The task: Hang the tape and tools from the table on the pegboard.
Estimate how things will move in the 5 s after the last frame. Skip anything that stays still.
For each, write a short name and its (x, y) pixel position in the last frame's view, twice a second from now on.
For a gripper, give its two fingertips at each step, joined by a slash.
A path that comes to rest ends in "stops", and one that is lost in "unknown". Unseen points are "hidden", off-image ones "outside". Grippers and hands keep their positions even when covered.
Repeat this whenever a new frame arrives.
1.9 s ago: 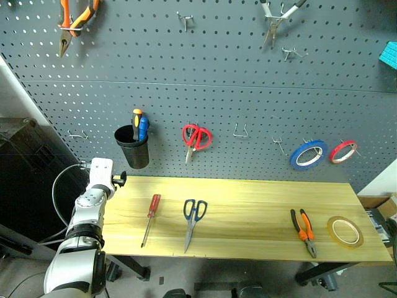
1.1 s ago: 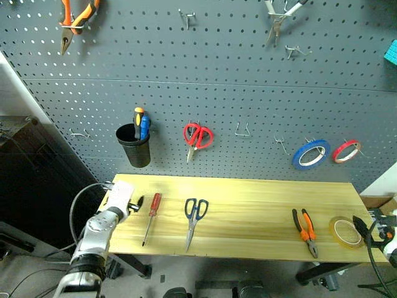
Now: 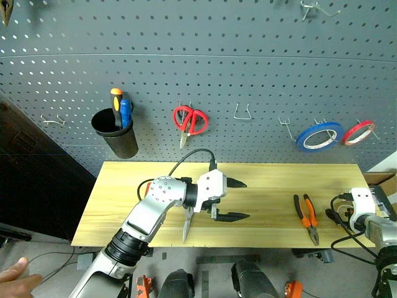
yellow tape roll: (348, 215) (358, 207) (369, 199) (357, 185) (324, 161) (290, 138) (284, 136) (287, 137) (287, 137) hidden hidden
orange and black pliers: (307, 219) (308, 219) (308, 219) (309, 219) (309, 220) (310, 221) (308, 219) (308, 219) (303, 208) (281, 154) (259, 100)
left gripper: (247, 186)/(251, 215) (243, 181)/(247, 210) (238, 176)/(243, 205) (237, 165)/(246, 192) (240, 152)/(253, 178) (243, 140)/(259, 165) (244, 166)/(252, 194) (246, 169)/(253, 197) (241, 168)/(250, 195) (223, 159)/(236, 183) (206, 150)/(222, 171)
right gripper: (326, 210)/(350, 202) (341, 204)/(358, 198) (356, 198)/(367, 195) (345, 193)/(353, 188) (307, 183)/(320, 174) (269, 173)/(287, 160) (305, 220)/(336, 213) (302, 219)/(324, 215) (299, 206)/(310, 204) (273, 153)/(290, 147) (248, 101)/(269, 91)

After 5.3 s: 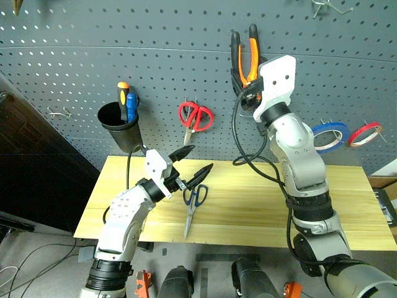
orange and black pliers: (246, 67) (247, 88) (251, 101) (253, 101) (254, 102) (254, 102) (253, 101) (255, 102) stops
blue-handled scissors: (193, 207) (192, 207) (192, 207) (192, 207) (193, 206) (189, 204) (181, 194) (176, 163) (184, 149) (190, 138) (192, 134)
left gripper: (195, 145)/(213, 163) (197, 144)/(215, 161) (189, 166)/(205, 181) (183, 187)/(197, 198) (185, 198)/(195, 204) (184, 203)/(188, 205) (174, 194)/(178, 197) (169, 160)/(173, 163) (177, 146)/(181, 150) (183, 135)/(188, 139) (183, 132)/(192, 138)
right gripper: (233, 70)/(257, 57) (233, 88)/(258, 78) (237, 134)/(262, 125) (233, 177)/(255, 164) (224, 210)/(239, 188) (222, 219)/(235, 193) (225, 205)/(241, 180) (228, 188)/(246, 161) (229, 181)/(247, 154) (229, 175)/(248, 147) (228, 171)/(247, 145)

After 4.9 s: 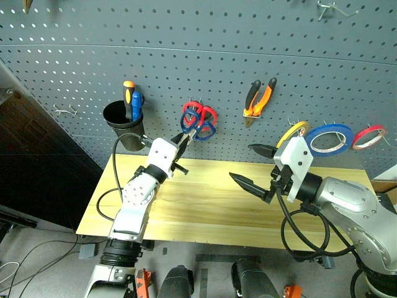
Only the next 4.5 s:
yellow tape roll: (292, 137) (289, 137) (289, 137) (289, 139) (289, 141) (289, 145) (293, 151) hidden hidden (287, 158)
orange and black pliers: (257, 102) (255, 102) (256, 103) (257, 105) (257, 107) (258, 112) (262, 120) (260, 123) (259, 124) (257, 127)
blue-handled scissors: (190, 135) (196, 130) (198, 129) (198, 131) (202, 133) (203, 136) (208, 141) (204, 142) (204, 143) (208, 148)
red-handled screwdriver: hidden hidden (150, 202) (149, 202) (142, 195) (133, 171) (126, 105) (134, 82) (149, 124) (151, 127)
left gripper: (184, 132)/(189, 136) (178, 131)/(203, 145) (150, 186)/(170, 189) (144, 193)/(157, 195) (141, 189)/(147, 191) (133, 166)/(139, 168) (121, 101)/(132, 104) (122, 74)/(138, 76) (110, 86)/(145, 89) (143, 139)/(176, 142)
right gripper: (229, 173)/(248, 146) (225, 167)/(244, 140) (220, 191)/(238, 169) (201, 195)/(218, 171) (201, 193)/(216, 166) (207, 187)/(219, 156) (214, 171)/(226, 137) (212, 157)/(226, 125) (215, 159)/(229, 127) (292, 135)/(323, 127)

